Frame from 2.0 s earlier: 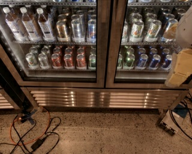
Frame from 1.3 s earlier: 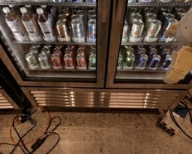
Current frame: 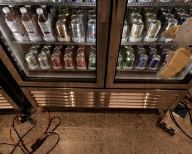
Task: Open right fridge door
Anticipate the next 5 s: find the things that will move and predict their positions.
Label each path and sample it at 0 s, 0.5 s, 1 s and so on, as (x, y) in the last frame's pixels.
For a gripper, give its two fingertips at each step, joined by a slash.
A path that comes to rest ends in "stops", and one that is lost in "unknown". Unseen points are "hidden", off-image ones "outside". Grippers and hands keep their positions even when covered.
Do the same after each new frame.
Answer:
robot gripper with yellow fingers: (159, 76)/(162, 35) (153, 70)/(160, 31) (148, 63)/(157, 28) (142, 56)/(153, 24) (133, 49)/(144, 18) (127, 45)/(138, 14) (125, 44)/(137, 12) (122, 36)/(134, 8) (118, 28)/(130, 3) (116, 23)/(127, 0) (115, 21)/(125, 0)

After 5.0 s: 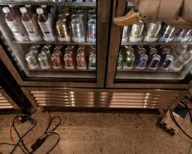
robot gripper with yellow fingers: (115, 21)/(125, 0) (113, 20)/(121, 0) (112, 20)/(119, 0) (111, 19)/(119, 0) (110, 19)/(118, 0) (111, 16)/(117, 1) (113, 12)/(116, 2) (115, 8)/(116, 3) (114, 7)/(116, 3) stops

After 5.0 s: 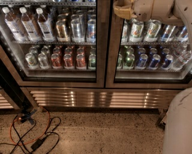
robot gripper with yellow fingers: (114, 6)/(116, 2) (114, 6)/(115, 2) (114, 6)/(115, 2) (114, 5)/(115, 2) (113, 5)/(115, 2) (113, 5)/(115, 2) (113, 5)/(115, 2) (113, 4)/(115, 1) (113, 4)/(115, 1) (114, 2)/(116, 0) (114, 1)/(116, 0)

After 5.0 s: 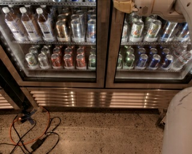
robot gripper with yellow fingers: (114, 1)/(116, 0) (115, 1)/(117, 0) (116, 0)/(117, 0) (115, 0)/(117, 0) (116, 0)/(117, 0) (113, 4)/(117, 0) (110, 11)/(117, 0) (107, 16)/(115, 0) (105, 8)/(112, 0) (109, 2)/(113, 0) (111, 0)/(113, 0)

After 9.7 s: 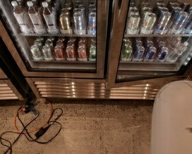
steel-framed glass fridge door: (150, 42) (150, 40) (150, 39) (150, 39) (150, 39) (149, 39) (148, 38) (149, 38) (150, 39) (151, 40) (152, 41)

